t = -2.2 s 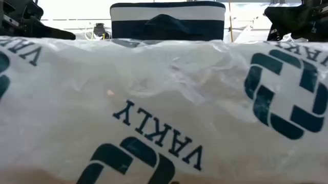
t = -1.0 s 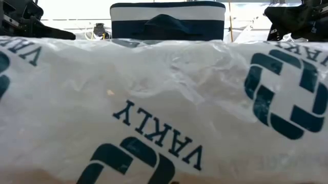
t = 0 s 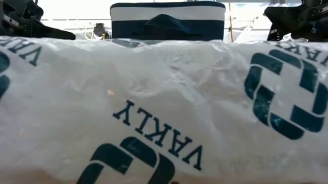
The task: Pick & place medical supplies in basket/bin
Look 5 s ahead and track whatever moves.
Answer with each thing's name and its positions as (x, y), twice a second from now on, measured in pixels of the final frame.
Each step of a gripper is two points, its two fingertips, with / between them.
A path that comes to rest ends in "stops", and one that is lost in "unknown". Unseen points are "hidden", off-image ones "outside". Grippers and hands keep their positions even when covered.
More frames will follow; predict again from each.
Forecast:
robot's left gripper: (74, 36)/(72, 35) (74, 36)/(72, 35) (74, 36)/(72, 35) (74, 28)/(72, 26) (75, 29)/(73, 27) (75, 29)/(73, 28) (75, 29)/(73, 27) (77, 31)/(75, 29) (77, 29)/(76, 28) (78, 30)/(76, 29) (78, 36)/(77, 34)
robot's right gripper: (266, 13)/(266, 13) (266, 13)/(266, 13) (266, 13)/(266, 13) (266, 12)/(266, 12) (267, 7)/(267, 7) outside outside outside outside outside outside

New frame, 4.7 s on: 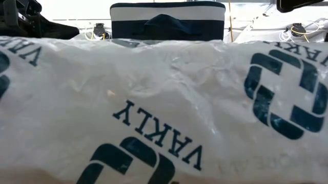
orange pill bottle: hidden hidden hidden hidden hidden (264, 38) hidden hidden hidden hidden (156, 1)
robot's left gripper: (78, 31)/(76, 29) (78, 35)/(77, 34) (78, 35)/(77, 34) (78, 35)/(77, 34) (78, 35)/(77, 33) (78, 35)/(77, 34) (78, 35)/(77, 34) (78, 38)/(77, 37) stops
robot's right gripper: outside outside outside outside outside outside/(324, 73) outside outside outside outside (162, 14)/(163, 15)

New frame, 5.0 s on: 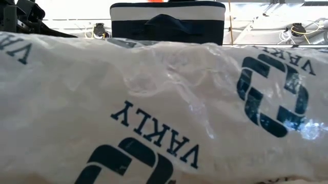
robot's left gripper: (78, 40)/(77, 38) (78, 41)/(77, 40) (78, 41)/(77, 40) (78, 41)/(77, 40) (78, 41)/(77, 40) (78, 41)/(77, 40) (78, 41)/(77, 40) (78, 41)/(77, 40) (78, 40)/(77, 39) (76, 36)/(74, 34) (90, 13)/(88, 11)
robot's right gripper: (162, 14)/(163, 15) (157, 72)/(156, 71) (177, 110)/(175, 108) (178, 111)/(176, 109) (168, 70)/(168, 67) outside outside (245, 0)/(245, 0) (265, 5)/(265, 5) (262, 12)/(262, 12) (255, 19)/(255, 19)

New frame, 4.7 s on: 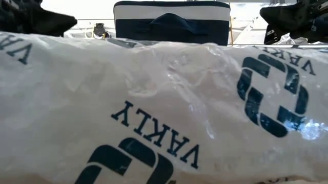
white VAKLY plastic-wrapped package: (159, 112) (159, 112) (159, 112) (159, 112) (159, 112) (164, 110) (169, 110) (179, 110) hidden hidden hidden
robot's left gripper: (75, 19)/(73, 17) outside outside (122, 16)/outside (60, 17)/outside (64, 93)/outside (71, 82)/outside (69, 93)/(42, 105) (52, 31)/(52, 31) outside outside
robot's right gripper: (262, 14)/(262, 14) (253, 21)/(253, 21) (254, 19)/(254, 19) (255, 17)/(255, 17) (256, 17)/(256, 17) (255, 18)/(255, 18) (255, 19)/(255, 19) (255, 19)/(255, 19) stops

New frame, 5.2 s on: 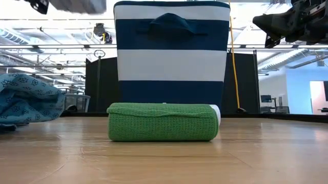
white VAKLY plastic-wrapped package: (77, 3) (68, 18) hidden hidden hidden hidden hidden hidden hidden hidden hidden
robot's left gripper: outside (52, 10)/(52, 10) outside outside outside (159, 22)/(159, 22) (163, 57)/(163, 57) (163, 67)/(163, 67) (162, 84)/(162, 84) (154, 105)/(154, 105) (161, 81)/(158, 83)
robot's right gripper: (255, 22)/(255, 22) (255, 23)/(255, 23) (255, 18)/(255, 18) (256, 13)/(256, 13) (256, 13)/(256, 13) (255, 16)/(255, 16) stops

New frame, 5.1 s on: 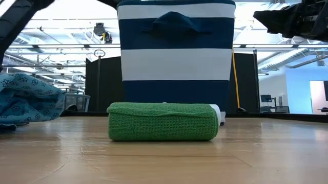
green bandage roll: (163, 122) (163, 122) (163, 122) (163, 122) (163, 122) (163, 122) (163, 122) (163, 122) (163, 122) (163, 122) (148, 82)
robot's left gripper: (161, 70)/(158, 72) outside (106, 1)/(106, 1) (85, 20)/(85, 20) (80, 29)/(80, 29) (82, 31)/(81, 31) stops
robot's right gripper: (255, 16)/(255, 16) (255, 16)/(255, 16) (255, 16)/(255, 16) (255, 14)/(255, 14) (255, 14)/(255, 14) outside outside (199, 29)/(188, 39) (206, 96)/(191, 94) (198, 126)/(189, 119) (194, 56)/(189, 59)

